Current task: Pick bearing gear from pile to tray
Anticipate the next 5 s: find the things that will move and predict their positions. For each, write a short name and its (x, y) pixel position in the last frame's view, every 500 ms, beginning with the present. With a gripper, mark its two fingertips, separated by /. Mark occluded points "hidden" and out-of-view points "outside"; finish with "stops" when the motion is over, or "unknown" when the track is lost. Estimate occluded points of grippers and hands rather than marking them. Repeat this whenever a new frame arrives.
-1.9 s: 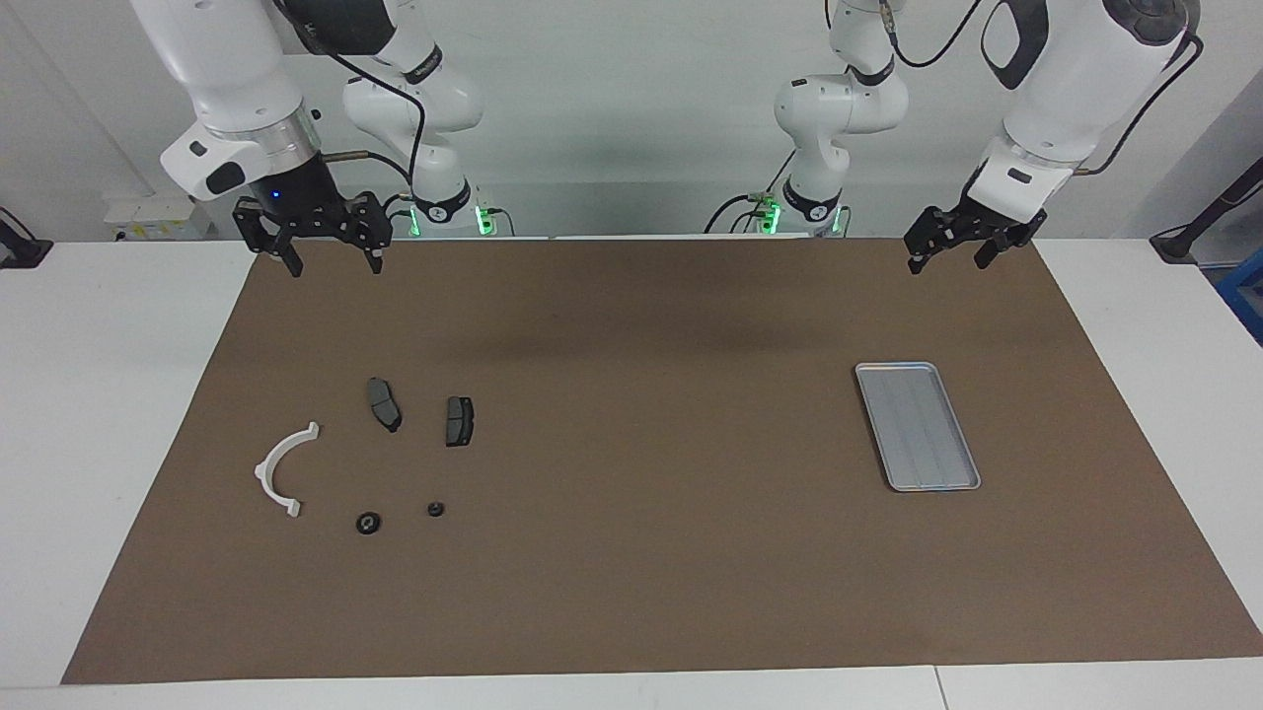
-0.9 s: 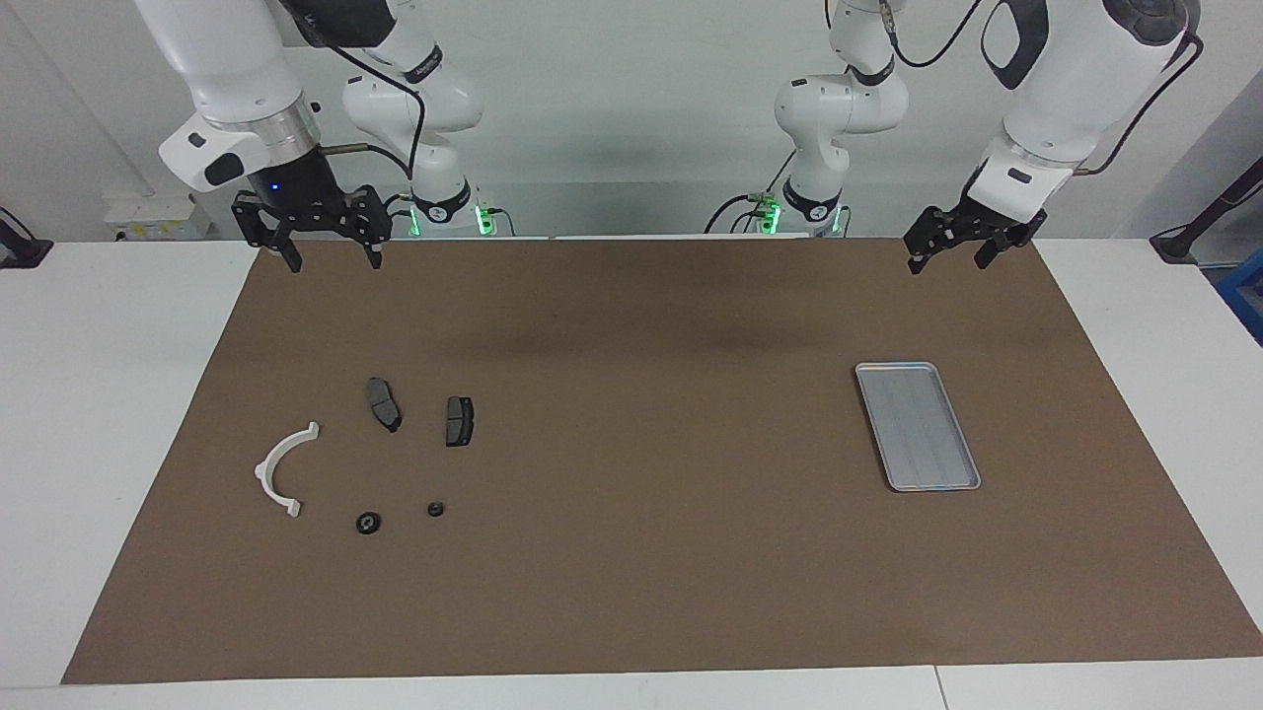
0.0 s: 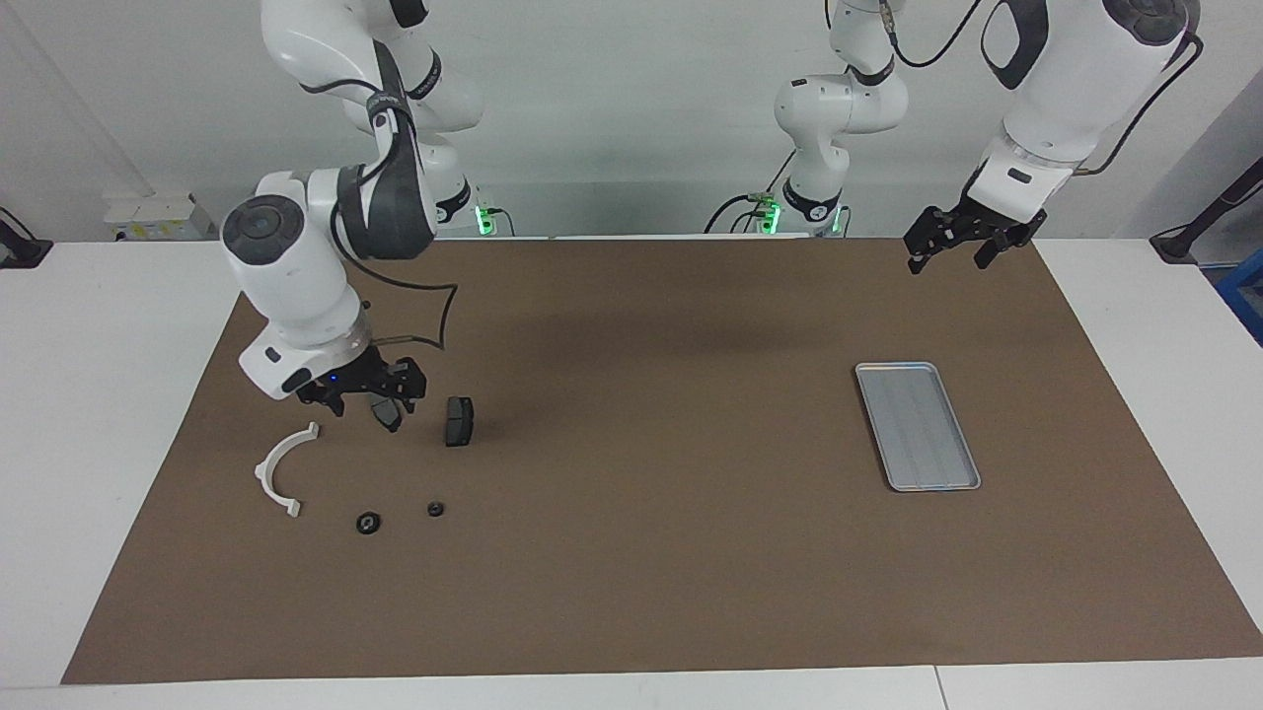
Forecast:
small black bearing gear: (436, 509) (436, 509) (436, 509) (436, 509) (436, 509) (436, 509) (436, 509) (436, 509) (431, 498) (458, 432) (575, 362)
robot's right gripper: (344, 411)/(409, 408) (377, 473)/(438, 474) (404, 500)/(462, 505) (404, 516)/(462, 524) (397, 511)/(453, 520) (396, 498)/(451, 508) (415, 506)/(453, 513) (429, 510)/(445, 513) (430, 510)/(443, 512) (421, 442)/(437, 443) (586, 337)/(602, 341)

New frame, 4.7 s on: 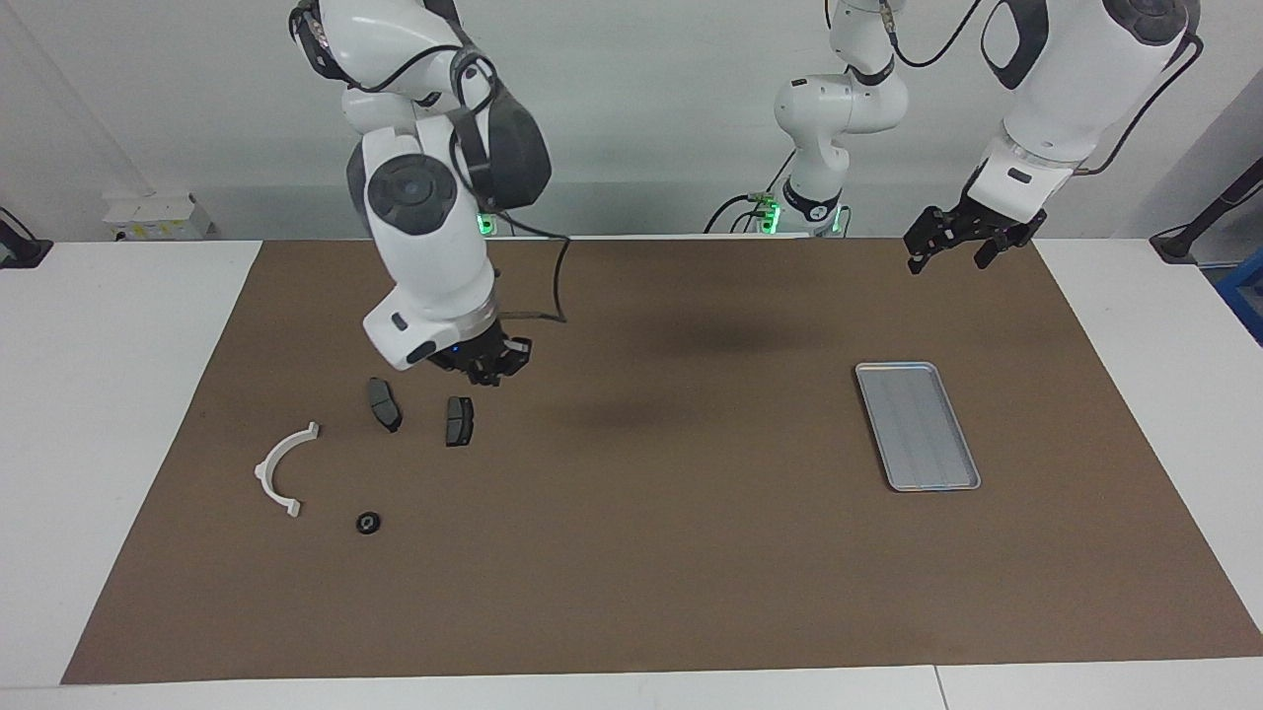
small black bearing gear: (487, 381) (649, 347) (706, 383) (705, 412) (700, 418) stops
robot's right gripper: (477, 380)/(494, 381) (657, 327)/(672, 332) (697, 382)/(710, 388) (699, 416)/(711, 421) (699, 422)/(712, 427) (643, 406)/(687, 429) (445, 434)/(509, 446) (341, 487)/(403, 493) (342, 516)/(401, 520) (345, 528)/(403, 530) (347, 529)/(397, 531)

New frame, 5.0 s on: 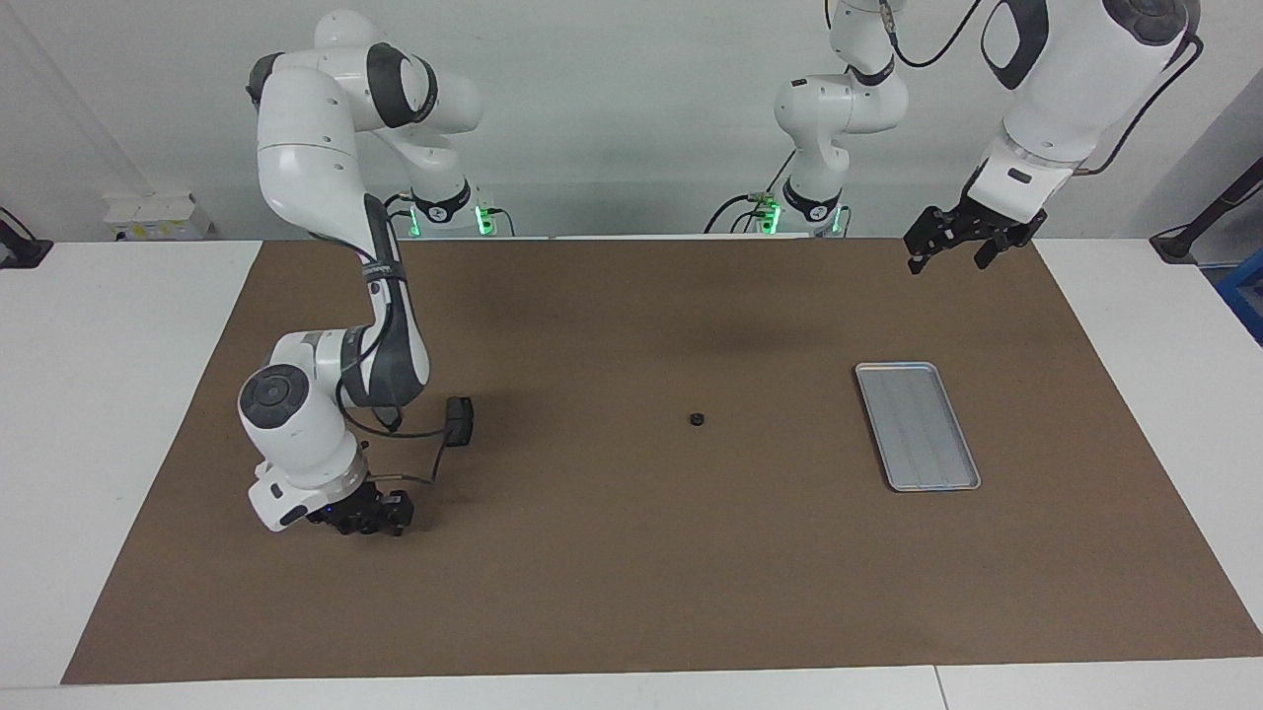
small black bearing gear: (697, 418) (697, 418) (697, 418) (697, 418) (697, 418) (697, 418) (697, 418) (697, 418) (697, 418) (706, 416) (805, 397)
larger black bearing gear: (367, 523) (367, 523) (386, 503) (440, 448) (475, 429) (483, 426) (483, 426) (483, 426) (483, 426) (490, 424) (557, 405)
robot's left gripper: (918, 269)/(979, 263) (918, 269)/(979, 263) (904, 272)/(966, 266) (739, 316)/(797, 306) (658, 406)/(708, 392) (665, 421)/(709, 406) (669, 424)/(708, 411) (673, 424)/(706, 412) (676, 422)/(706, 411) (688, 422)/(699, 418) (781, 400)/(792, 396)
robot's right gripper: (347, 529)/(397, 531) (356, 528)/(385, 530) (360, 525)/(381, 526) (407, 457)/(430, 458) (466, 426)/(489, 429) (467, 426)/(490, 429) (467, 426)/(489, 429) (466, 426)/(489, 429) (466, 426)/(488, 429) (466, 426)/(488, 429) (501, 415)/(523, 420)

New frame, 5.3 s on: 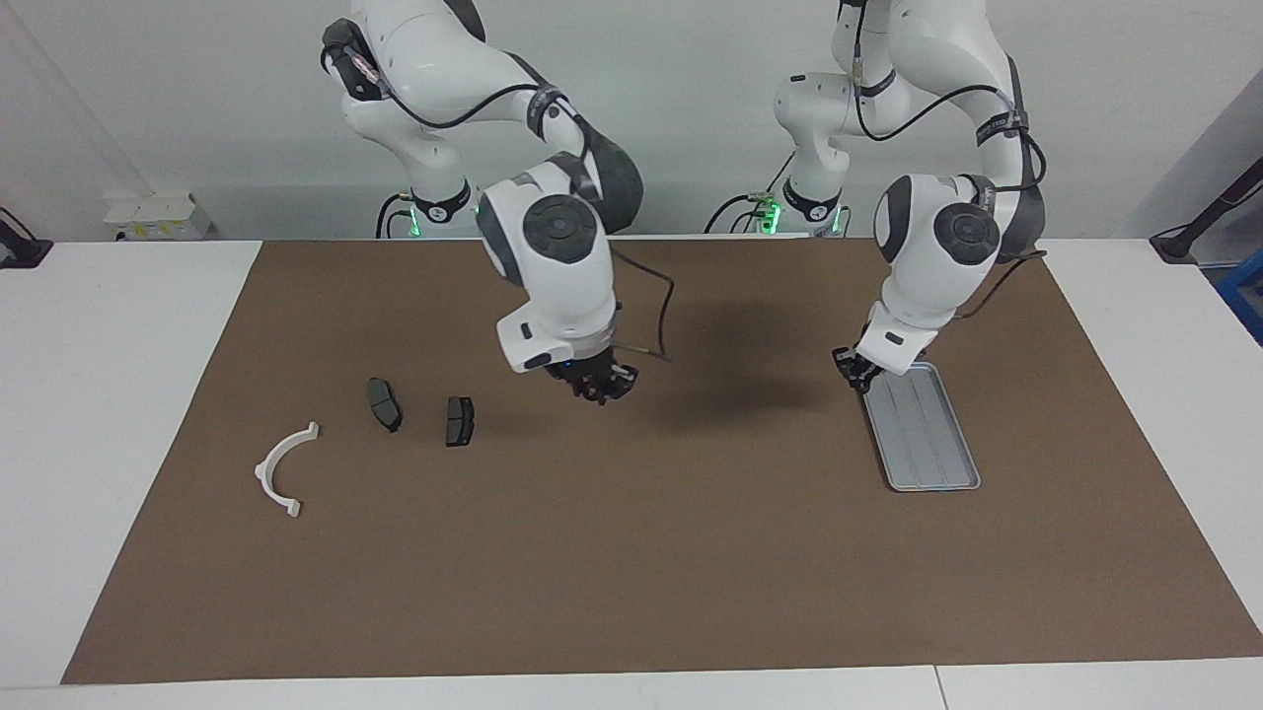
small black bearing gear: (860, 387) (896, 387) stops
larger black bearing gear: (594, 394) (671, 387) (676, 405) (681, 424) (681, 424) (681, 424) (681, 424) (681, 424) (681, 424) (681, 424) (709, 425)
robot's left gripper: (852, 383)/(865, 381) (905, 384)/(916, 383) (904, 385)/(916, 384) (895, 387)/(907, 386) (886, 389)/(935, 385) (821, 391)/(873, 383) (719, 405)/(769, 392) (664, 433)/(712, 416) (663, 435)/(707, 419) (668, 436)/(700, 424) (687, 432)/(704, 424)
robot's right gripper: (580, 394)/(601, 401) (677, 399)/(695, 408) (677, 423)/(695, 431) (668, 425)/(694, 437) (631, 433)/(678, 459) (611, 440)/(661, 465) (544, 458)/(600, 474) (447, 450)/(510, 449) (366, 397)/(433, 392) (311, 297)/(384, 296) (301, 242)/(375, 239)

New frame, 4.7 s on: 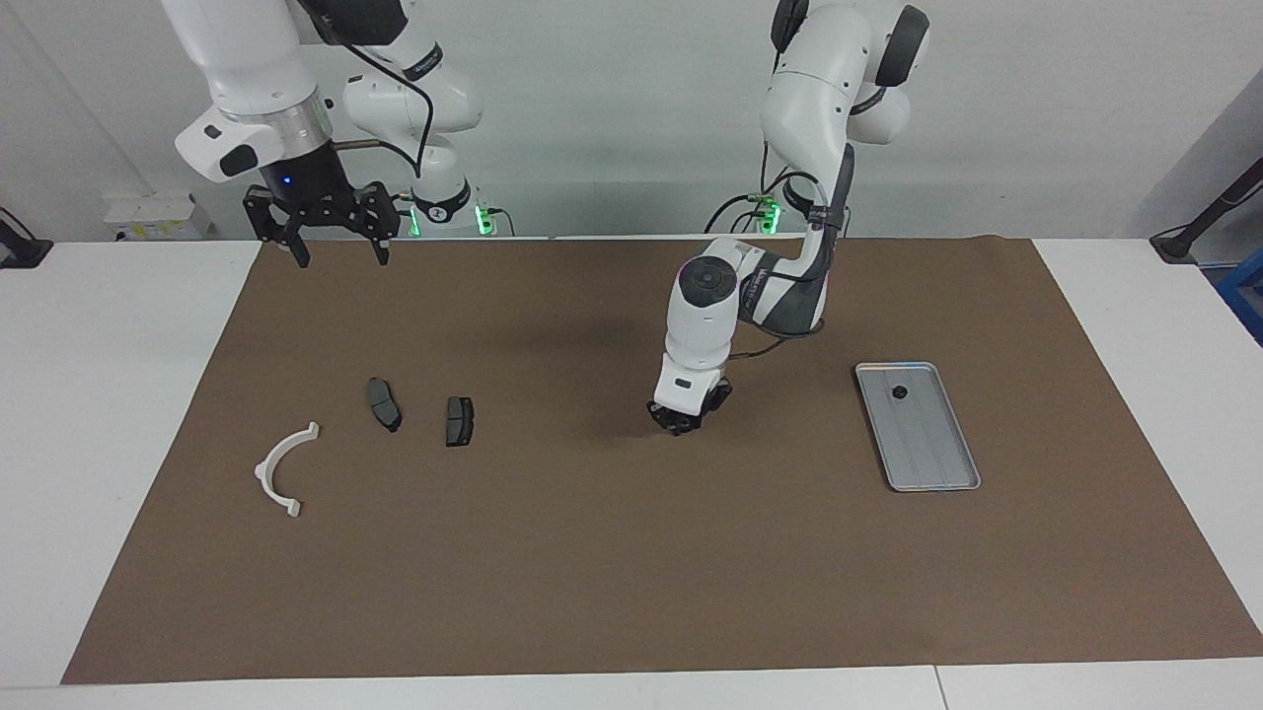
larger black bearing gear: (681, 424) (725, 426) (841, 435) (925, 442) stops
robot's left gripper: (676, 433)/(693, 427) (723, 434)/(740, 426) (901, 449)/(920, 444) (922, 449)/(941, 445) (915, 445)/(933, 441) (907, 444)/(936, 437) (931, 398)/(983, 386) (934, 326)/(991, 317) (943, 312)/(1002, 302) (942, 301)/(1004, 293) (945, 284)/(1008, 276)

